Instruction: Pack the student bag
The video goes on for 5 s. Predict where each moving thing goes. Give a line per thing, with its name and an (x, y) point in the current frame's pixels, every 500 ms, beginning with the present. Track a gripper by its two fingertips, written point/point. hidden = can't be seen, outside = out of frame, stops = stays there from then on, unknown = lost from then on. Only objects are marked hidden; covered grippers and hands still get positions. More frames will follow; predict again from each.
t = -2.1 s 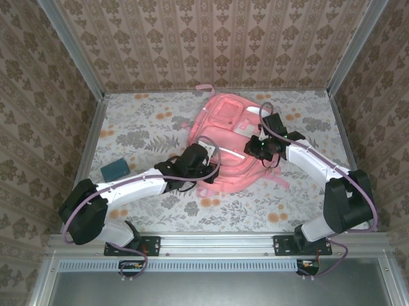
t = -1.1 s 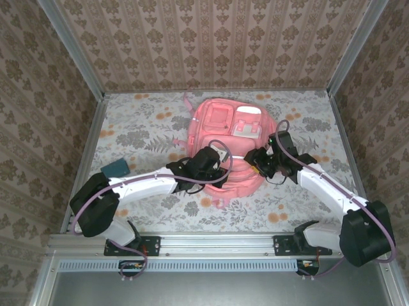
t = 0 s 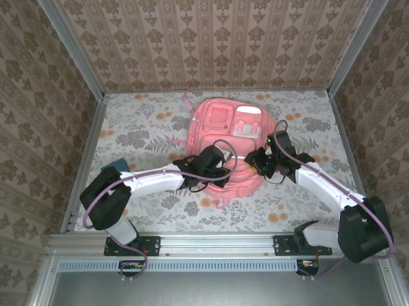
pink backpack: (231, 147) (234, 148) (237, 149) (240, 149) (239, 149) (238, 147) (237, 146) stops
teal wallet: (115, 170) (115, 170) (115, 170) (115, 170) (115, 170) (115, 170) (115, 170) (115, 170) (115, 170) (125, 163) (158, 168)
robot's left gripper: (227, 176)/(227, 176) (211, 167)/(211, 167) (221, 170)/(221, 170) (234, 172)/(234, 172) (228, 172)/(228, 172) (211, 164)/(211, 164) (198, 154)/(203, 155) (141, 146)/(162, 141) (115, 169)/(132, 155) (121, 164)/(136, 150) (158, 162)/(173, 152)
robot's right gripper: (245, 161)/(249, 166) (253, 157)/(254, 158) (254, 154)/(262, 162) (248, 161)/(254, 171) (250, 163)/(251, 165) (250, 161)/(251, 162) (243, 158)/(244, 160) (238, 151)/(251, 163) (239, 148)/(253, 159) stops

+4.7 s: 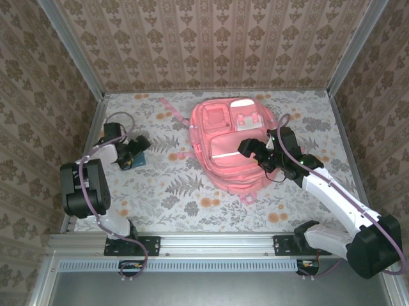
teal wallet: (132, 159) (176, 174) (186, 183) (187, 184) (187, 184) (187, 183) (188, 183) (191, 182) stops
robot's left gripper: (133, 159)/(147, 146) (176, 171)/(193, 163) (180, 179)/(196, 173) (168, 195)/(177, 187) (174, 189)/(181, 182) (175, 192)/(182, 185) (177, 189)/(182, 184) (180, 184)/(182, 182) (179, 185)/(185, 181) stops
robot's right gripper: (240, 148)/(254, 159) (239, 149)/(253, 159) (222, 156)/(237, 161) (189, 171)/(200, 171) (189, 176)/(198, 175) (194, 181)/(202, 177) (196, 182)/(203, 178) (197, 180)/(204, 176) (196, 179)/(202, 176) stops

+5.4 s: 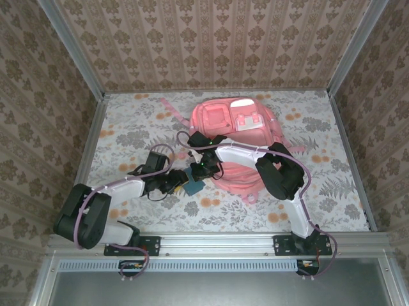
teal wallet: (192, 181) (194, 167) (196, 153) (212, 139) (217, 135) (261, 132) (280, 139) (289, 150) (284, 155) (271, 156) (257, 149)
robot's left gripper: (181, 185)/(187, 180) (186, 178)/(187, 178) (189, 155)/(190, 154) (206, 137)/(207, 137) (207, 136)/(210, 134) (203, 134)/(218, 133) (232, 144)/(246, 156) (241, 157)/(248, 166) (246, 159)/(246, 159) (248, 146)/(248, 146) (248, 137)/(248, 137)
robot's right gripper: (197, 179)/(200, 178) (197, 180)/(203, 179) (212, 153)/(226, 156) (217, 134)/(225, 140) (218, 135)/(219, 135) (262, 127)/(264, 128) (293, 149)/(295, 150) (293, 151)/(295, 153) (292, 153)/(293, 154) (273, 160)/(274, 161) (262, 149)/(263, 150)

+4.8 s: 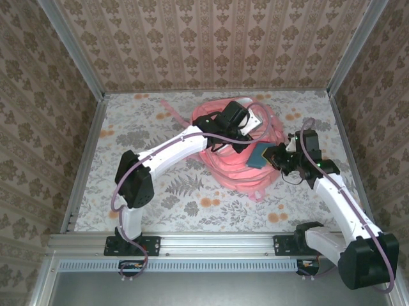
teal wallet: (261, 155) (251, 140) (245, 137) (249, 143) (252, 146) hidden hidden hidden hidden hidden hidden
robot's left gripper: (248, 140)/(248, 140) (246, 133)/(246, 133) (242, 126)/(242, 126) (245, 130)/(245, 130) (229, 132)/(242, 137) (203, 149)/(216, 153) (209, 149)/(219, 156) (215, 148)/(222, 156) (216, 151)/(221, 159) (217, 154)/(219, 157) (217, 157)/(218, 159)
robot's right gripper: (263, 155)/(264, 156) (254, 140)/(255, 141) (248, 129)/(251, 140) (261, 142)/(262, 147) (278, 149)/(284, 158) (269, 151)/(280, 161) (263, 143)/(270, 148) (263, 135)/(272, 141) (263, 139)/(272, 145) (257, 153)/(266, 160) (251, 154)/(260, 160)

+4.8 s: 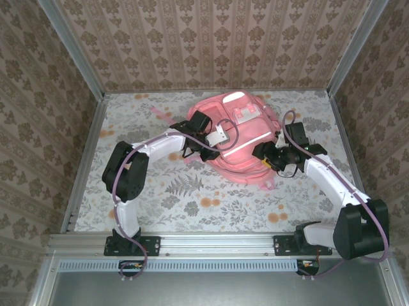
robot's left gripper: (217, 154)/(218, 155) (219, 164)/(220, 166) (209, 151)/(213, 157) (207, 149)/(212, 156) (210, 148)/(216, 157) (216, 145)/(221, 154) (220, 152)/(220, 152) (219, 157)/(219, 157) (212, 152)/(218, 160) (217, 147)/(221, 152) (217, 152)/(218, 152)
robot's right gripper: (253, 155)/(262, 162) (250, 154)/(258, 161) (243, 155)/(251, 163) (243, 154)/(245, 156) (246, 146)/(246, 147) (245, 146)/(246, 147) (246, 145)/(246, 146) (243, 146)/(243, 147) stops

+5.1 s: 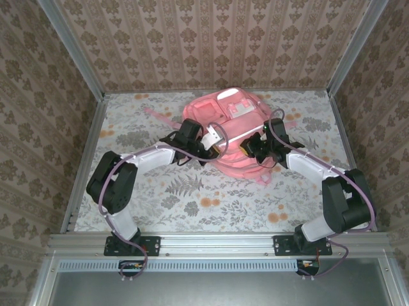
pink backpack: (233, 133) (231, 132) (231, 132) (231, 132) (231, 132) (231, 132) (232, 132) (228, 133) (222, 135) (216, 136) (214, 137)
robot's left gripper: (219, 154)/(219, 154) (226, 160)/(230, 164) (197, 149)/(211, 155) (180, 149)/(195, 148) (186, 152)/(197, 148) (197, 148)/(207, 143) (211, 148)/(218, 143) (217, 144)/(217, 144) (213, 142)/(213, 142) (168, 138)/(178, 131) (177, 152)/(183, 144)
robot's right gripper: (240, 147)/(240, 147) (239, 147)/(240, 148) (239, 152)/(248, 158) (221, 162)/(229, 164) (224, 163)/(228, 164) (226, 161)/(227, 161) (224, 161)/(224, 161) (228, 161)/(229, 161) (253, 151)/(253, 151) (212, 156)/(212, 156) (198, 158)/(198, 158)

